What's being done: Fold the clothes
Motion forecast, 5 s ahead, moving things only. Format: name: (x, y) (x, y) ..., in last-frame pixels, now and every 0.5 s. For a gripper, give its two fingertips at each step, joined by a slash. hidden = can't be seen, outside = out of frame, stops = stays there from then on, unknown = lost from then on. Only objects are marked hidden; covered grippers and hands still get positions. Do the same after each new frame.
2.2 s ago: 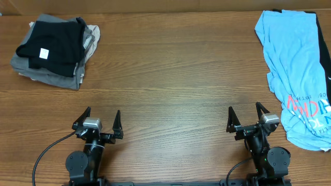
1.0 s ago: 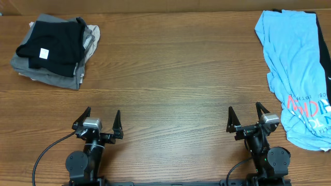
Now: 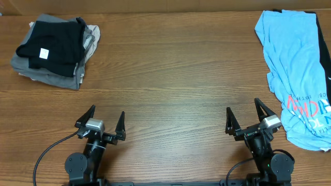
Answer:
light blue printed T-shirt: (298, 78) (298, 78) (298, 78) (298, 78) (298, 78) (298, 78) (298, 78) (298, 78) (298, 78) (292, 74) (261, 75)
robot's left gripper: (95, 106)/(123, 112) (96, 104)/(124, 112) (90, 103)/(121, 112) (91, 87)/(119, 93) (99, 83)/(122, 84) (101, 79)/(124, 80) (101, 78)/(123, 79) (101, 77)/(123, 78) (101, 77)/(123, 78) (100, 72)/(123, 73) (95, 72)/(118, 72)
robot's right gripper: (228, 108)/(254, 99) (229, 108)/(257, 97) (239, 110)/(270, 98) (237, 89)/(267, 81) (220, 62)/(243, 59) (245, 65)/(268, 71) (265, 76)/(283, 84) (265, 84)/(278, 90) (272, 87)/(274, 88) (256, 84)/(256, 84) (197, 72)/(197, 72)

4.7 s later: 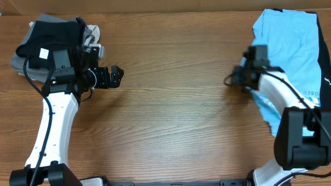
light blue printed T-shirt: (289, 72) (243, 76) (190, 90) (182, 95) stops
robot's left gripper: (100, 71)/(122, 72) (88, 73)/(112, 71) (79, 76)/(103, 72) (84, 77)/(108, 74) (106, 70)/(129, 73) (109, 70)/(132, 74) (111, 71)/(134, 75) (111, 68)/(134, 72) (111, 64)/(134, 68) (114, 54)/(136, 59) (131, 45)/(151, 50)
robot's right gripper: (235, 75)/(235, 75) (170, 84)/(170, 84) (129, 115)/(130, 114) (161, 77)/(182, 74) (235, 75)/(255, 86) (234, 95)/(247, 102) (242, 103)/(242, 103) (262, 88)/(275, 103) (280, 94)/(288, 104) (296, 95)/(302, 110) (288, 64)/(299, 82)

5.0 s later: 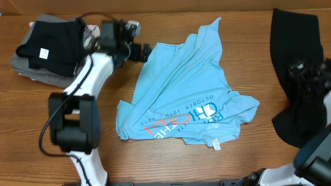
light blue printed T-shirt: (184, 95) (184, 95) (184, 95) (184, 95) (180, 90) (177, 87) (175, 88) (173, 89) (172, 80) (189, 70) (191, 70)
robot's left gripper: (131, 45)/(151, 50) (152, 43)/(171, 50) (151, 46)/(168, 53) (160, 51)/(160, 51) (150, 24)/(150, 24) (139, 7)/(139, 7) (114, 15)/(114, 15) (103, 31)/(103, 31) (109, 44)/(109, 44) (120, 50)/(121, 50) (120, 50)/(121, 50)
robot's right gripper: (288, 64)/(299, 82) (253, 50)/(269, 63) (251, 53)/(267, 64) (246, 59)/(260, 68) (239, 72)/(254, 81) (216, 97)/(233, 104) (211, 110)/(227, 118) (218, 83)/(230, 91) (224, 54)/(236, 61) (246, 48)/(258, 54) (244, 49)/(257, 58)

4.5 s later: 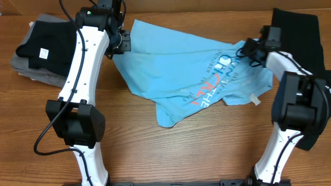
light blue printed T-shirt: (189, 70) (191, 70) (193, 70) (193, 70) (193, 70) (194, 70) (196, 69) stops
robot's left gripper: (120, 50)/(121, 50) (120, 50)/(121, 50) (117, 49)/(117, 49) (112, 47)/(113, 47) (112, 48)/(113, 48) (109, 54)/(109, 54) (105, 61)/(105, 61) (105, 58)/(105, 58) stops
robot's right gripper: (246, 48)/(258, 54) (244, 49)/(257, 58) (223, 58)/(239, 65) (197, 103)/(213, 107) (199, 107)/(211, 110) (223, 112)/(223, 112) (240, 86)/(240, 86) (224, 92)/(234, 95) (209, 111)/(221, 113) (205, 112)/(216, 114) (214, 118)/(214, 118)

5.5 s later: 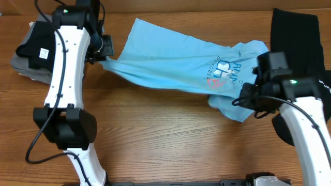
light blue printed T-shirt: (194, 67) (187, 75) (188, 82) stops
robot's left gripper: (103, 58)/(103, 58) (99, 53)/(99, 53) (102, 54)/(102, 54) (102, 52)/(102, 52) (105, 53)/(105, 53) (108, 56)/(109, 56) (109, 55)/(109, 55) (109, 54)/(109, 54) (109, 54)/(109, 54) (109, 56)/(109, 56) (106, 53)/(107, 53)
robot's right gripper: (246, 102)/(246, 102) (233, 100)/(233, 100) (181, 117)/(182, 117) (173, 127)/(188, 120) (191, 121)/(207, 121) (188, 121)/(204, 121) (188, 127)/(203, 126) (191, 123)/(197, 122) (196, 124)/(196, 124) (207, 122)/(207, 122) (230, 107)/(230, 107)

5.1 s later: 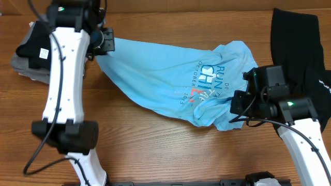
light blue printed T-shirt: (187, 82) (186, 81) (183, 80) (181, 79) (172, 112) (164, 141) (187, 125) (182, 99) (182, 95) stops
robot's left gripper: (104, 51)/(104, 51) (93, 48)/(94, 48) (87, 45)/(87, 45) (52, 45)/(53, 45) (40, 56)/(40, 56) (9, 100)/(9, 100) (70, 38)/(70, 38) (106, 26)/(106, 26) (120, 19)/(121, 19) (111, 23)/(133, 21) (114, 39)/(129, 36)
robot's right gripper: (232, 104)/(232, 104) (243, 101)/(244, 101) (309, 73)/(309, 73) outside outside outside (325, 46)/(325, 46) (265, 25)/(265, 25) (250, 18)/(250, 18) (239, 12)/(260, 17) (237, 20)/(257, 26)

